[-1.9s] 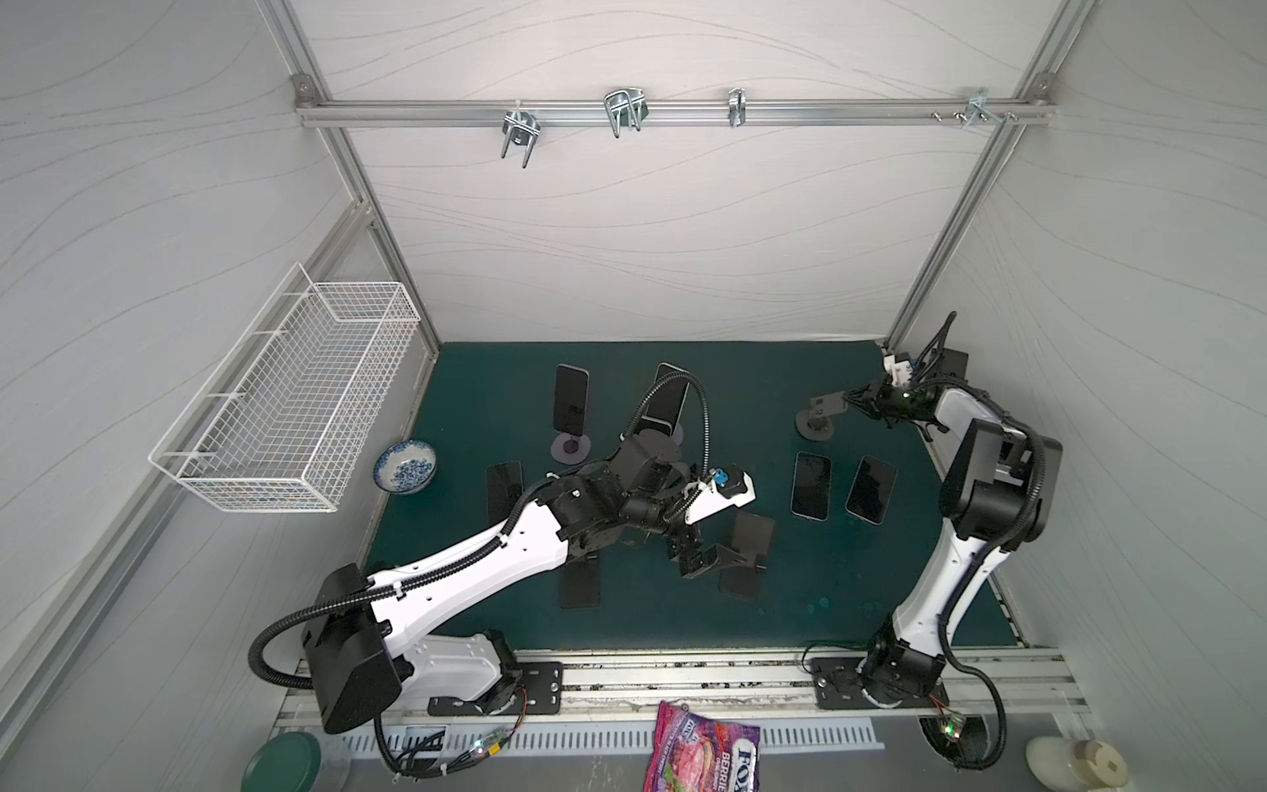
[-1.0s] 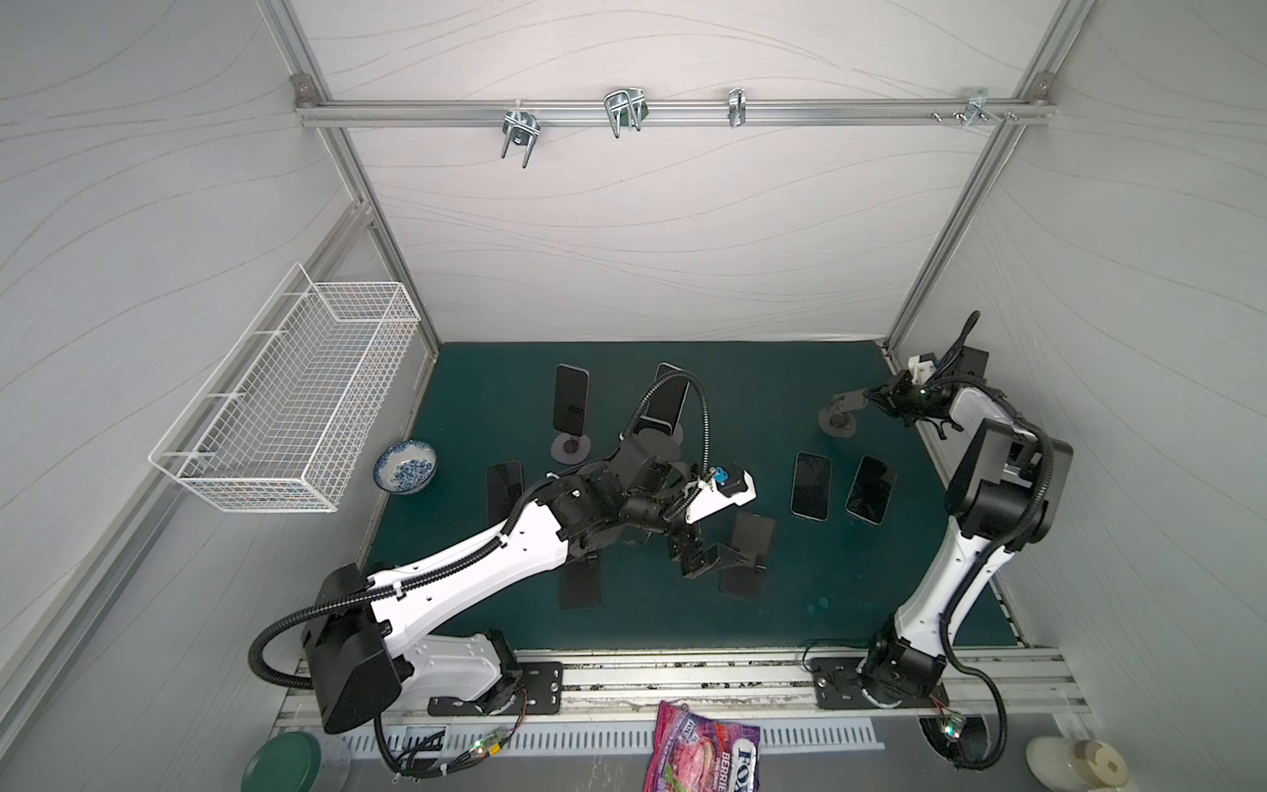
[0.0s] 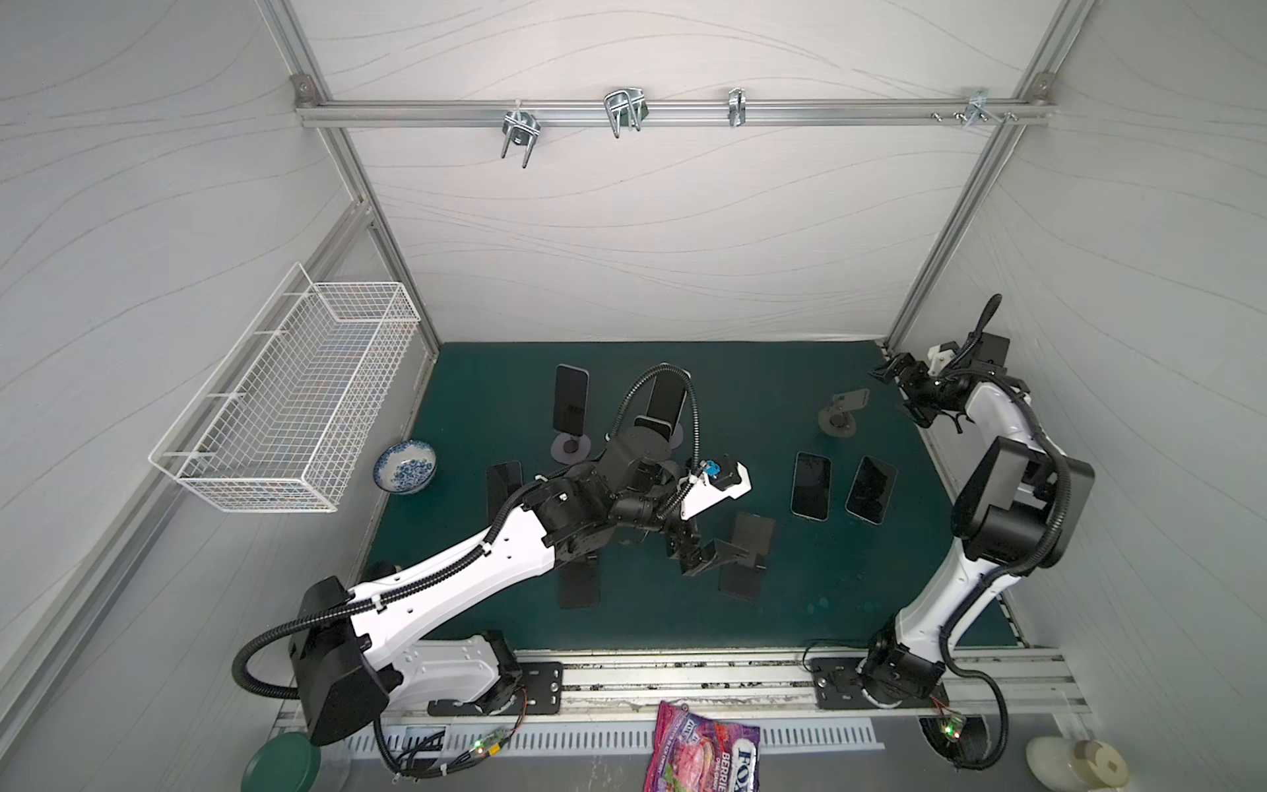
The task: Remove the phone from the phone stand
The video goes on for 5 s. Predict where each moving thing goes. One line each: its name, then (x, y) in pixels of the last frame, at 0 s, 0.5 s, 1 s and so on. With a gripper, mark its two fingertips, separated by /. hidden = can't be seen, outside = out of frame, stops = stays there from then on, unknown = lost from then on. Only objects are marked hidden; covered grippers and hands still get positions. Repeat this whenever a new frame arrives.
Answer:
left gripper: (721, 564)/(737, 548) (698, 553)/(723, 525) (658, 545)/(686, 509) (610, 542)/(626, 500) (580, 531)/(594, 479) (582, 491)/(590, 445) (570, 503)/(578, 461) (568, 518)/(576, 475) (567, 521)/(573, 477) (562, 522)/(567, 480) (556, 525)/(560, 483)
right gripper: (873, 370)/(905, 404) (866, 359)/(895, 391) (805, 375)/(826, 403) (746, 404)/(759, 437) (687, 418)/(695, 461) (695, 420)/(695, 463) (663, 430)/(667, 473) (627, 448)/(633, 490) (612, 442)/(616, 482) (605, 441)/(609, 480) (600, 444)/(604, 481)

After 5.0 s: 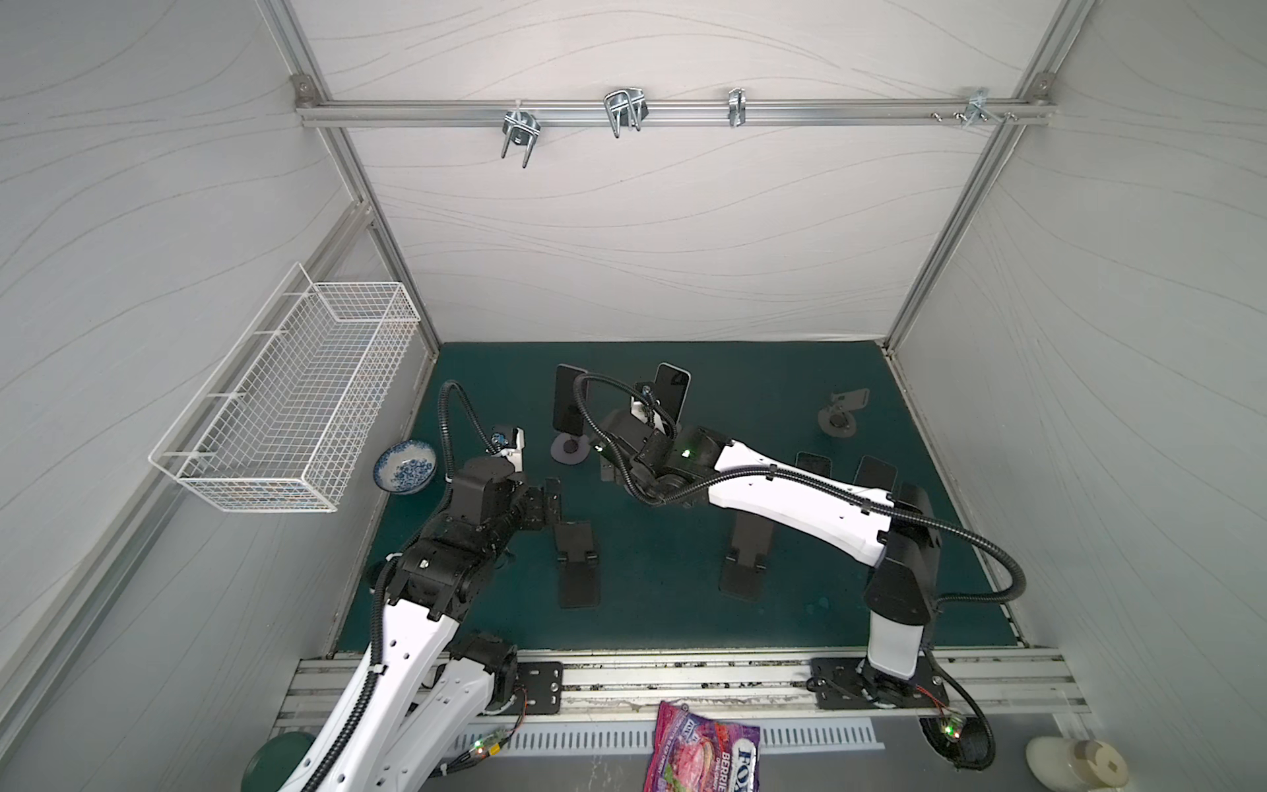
right gripper: (600, 444)/(604, 481) (600, 442)/(604, 480) (600, 443)/(605, 480) (601, 444)/(609, 483) (607, 445)/(624, 483) (616, 447)/(646, 476) (622, 449)/(661, 466) (625, 449)/(664, 461) stops

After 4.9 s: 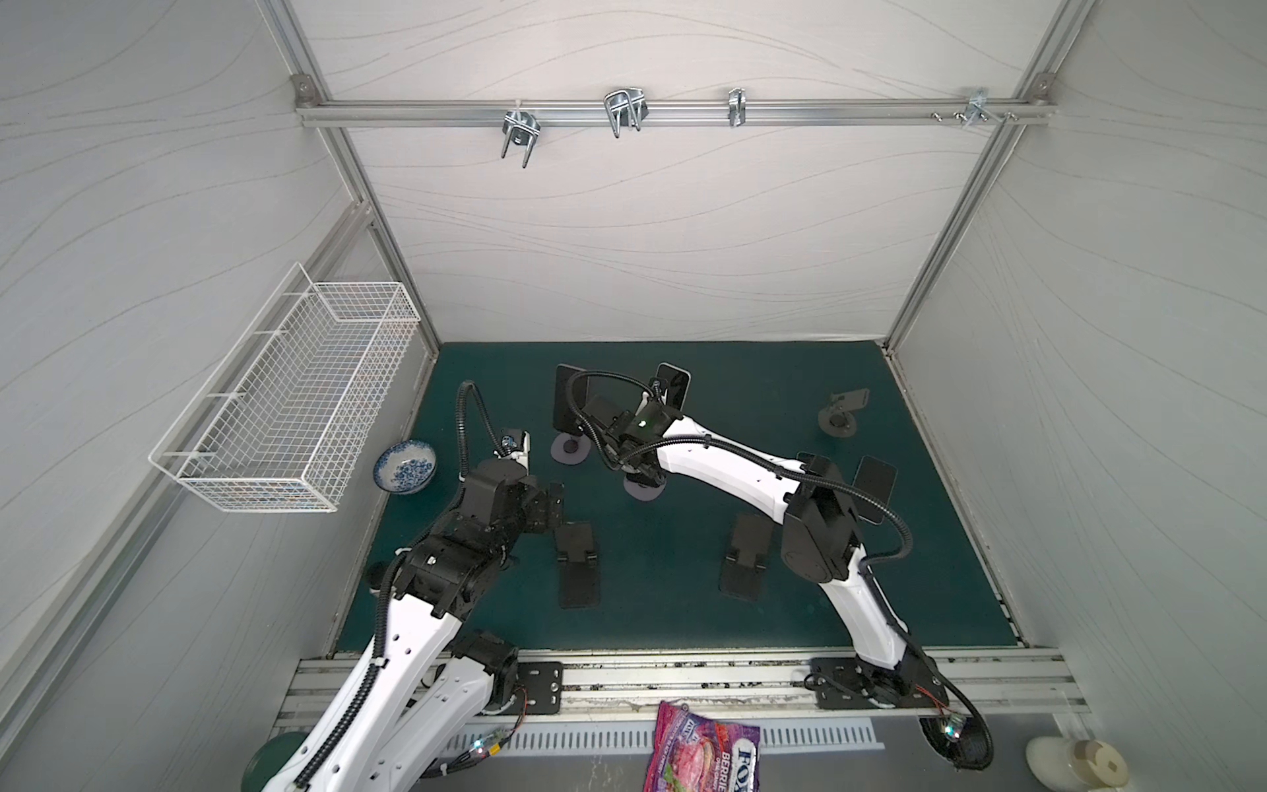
black smartphone: (647, 451) (647, 451) (647, 451) (647, 451) (647, 441) (646, 430) (660, 420) (710, 407) (754, 408) (766, 419) (768, 431)
left gripper: (558, 527)/(562, 487) (560, 527)/(564, 487) (560, 527)/(564, 487) (560, 527)/(564, 487) (559, 526)/(563, 486) (557, 525)/(561, 485) (556, 525)/(560, 485) (560, 527)/(564, 486) (571, 521)/(575, 478) (592, 501)/(600, 458) (609, 506)/(631, 465)
right gripper: (628, 449)/(665, 457) (630, 449)/(665, 455) (630, 449)/(665, 455) (630, 449)/(665, 455) (628, 436)/(664, 443) (626, 423)/(663, 431) (640, 411)/(679, 419) (693, 394)/(730, 406) (743, 391)/(776, 406) (757, 398)/(788, 414) (758, 408)/(790, 424)

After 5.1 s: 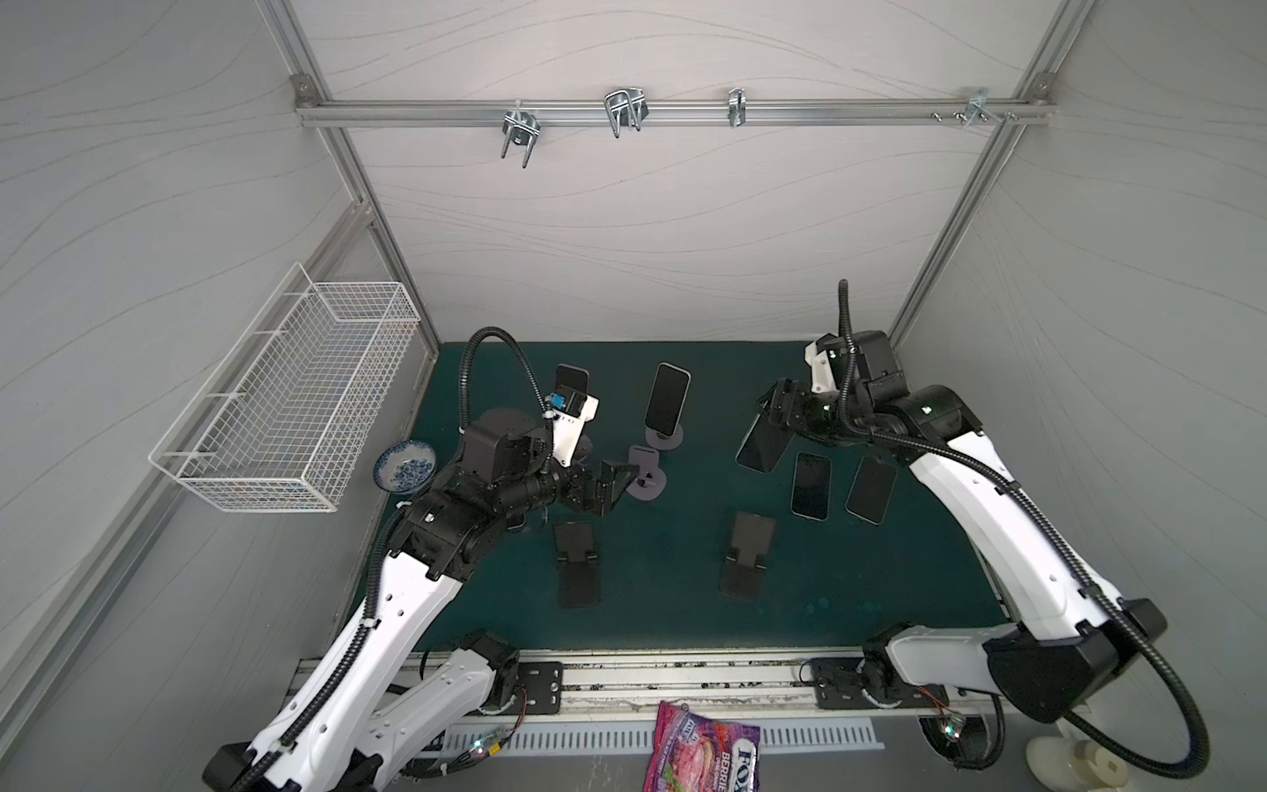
black smartphone: (768, 434) (771, 435) (774, 437) (792, 424) (812, 422) (816, 430) (812, 440) (784, 453) (776, 449) (764, 449) (763, 454)
left gripper: (612, 509)/(637, 467) (625, 517)/(651, 476) (638, 526)/(665, 484) (655, 525)/(685, 487) (677, 522)/(708, 487) (694, 521)/(725, 489) (701, 523)/(731, 493) (697, 537)/(721, 511) stops
right gripper: (758, 410)/(790, 426) (763, 409)/(794, 426) (767, 408)/(797, 427) (786, 396)/(816, 416) (805, 394)/(835, 413) (807, 402)/(840, 419) (800, 412)/(835, 428) (768, 426)/(806, 438) (758, 424)/(798, 434) (746, 428)/(786, 436) (745, 431)/(785, 438)

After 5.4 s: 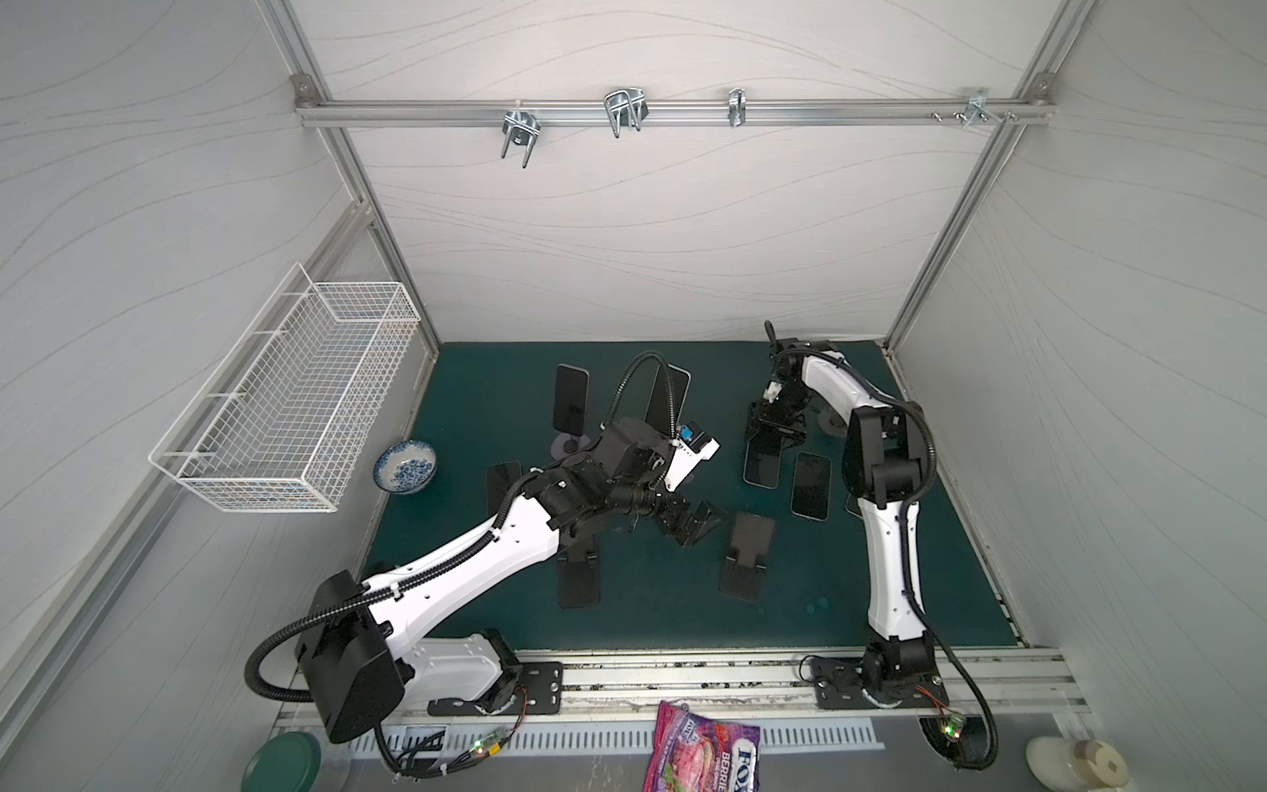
left gripper: (695, 541)/(721, 517) (696, 541)/(722, 517) (693, 542)/(718, 518) (683, 535)/(707, 509) (671, 525)/(695, 491) (652, 510)/(671, 471) (612, 478)/(627, 436) (591, 457)/(603, 415) (585, 439)/(594, 401) (568, 430)/(574, 392) (580, 436)/(588, 400)
right gripper: (744, 434)/(784, 440) (742, 435)/(788, 442) (745, 425)/(793, 435) (758, 398)/(801, 406) (768, 388)/(805, 394) (751, 400)/(780, 409) (707, 418)/(734, 433) (691, 428)/(713, 447) (679, 430)/(704, 453) (655, 436)/(683, 457) (641, 430)/(667, 451)

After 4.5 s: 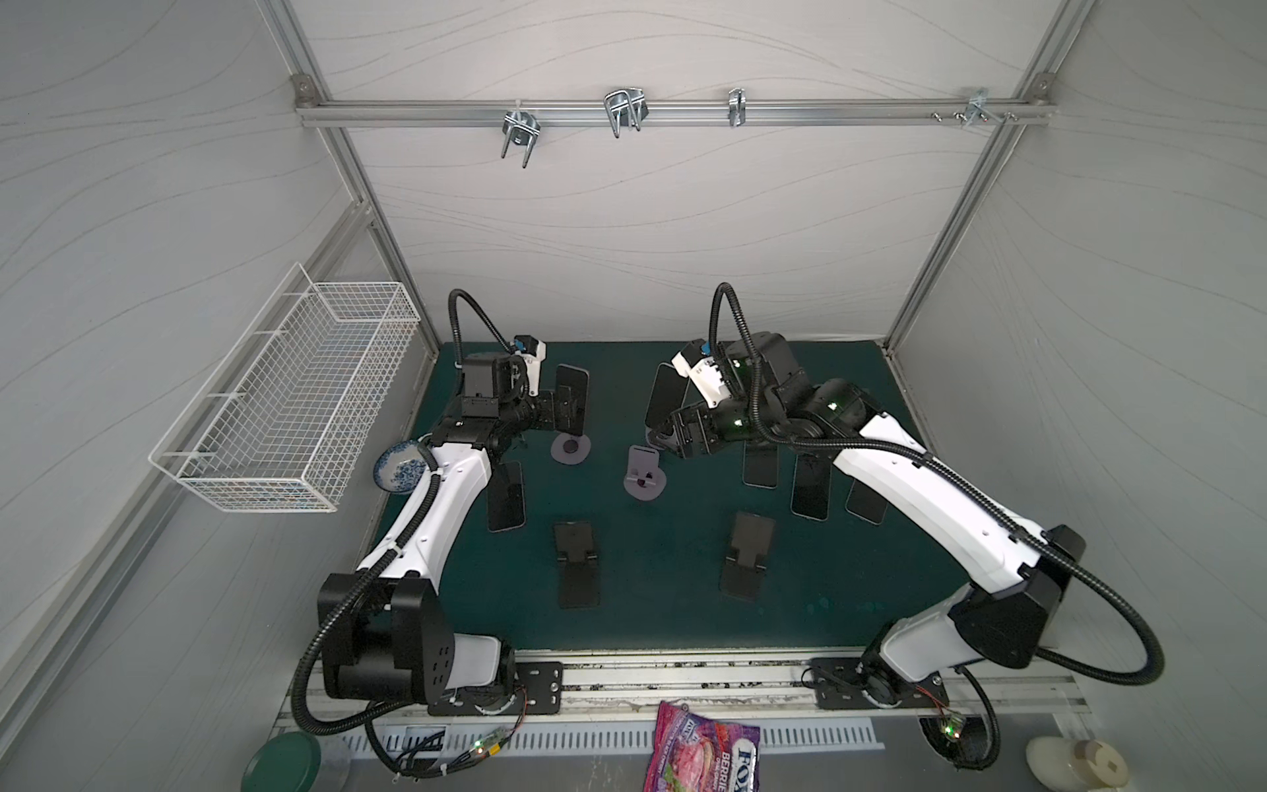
right gripper: (655, 436)/(683, 457) (641, 430)/(667, 451) (626, 424)/(652, 445) (620, 425)/(645, 445) stops

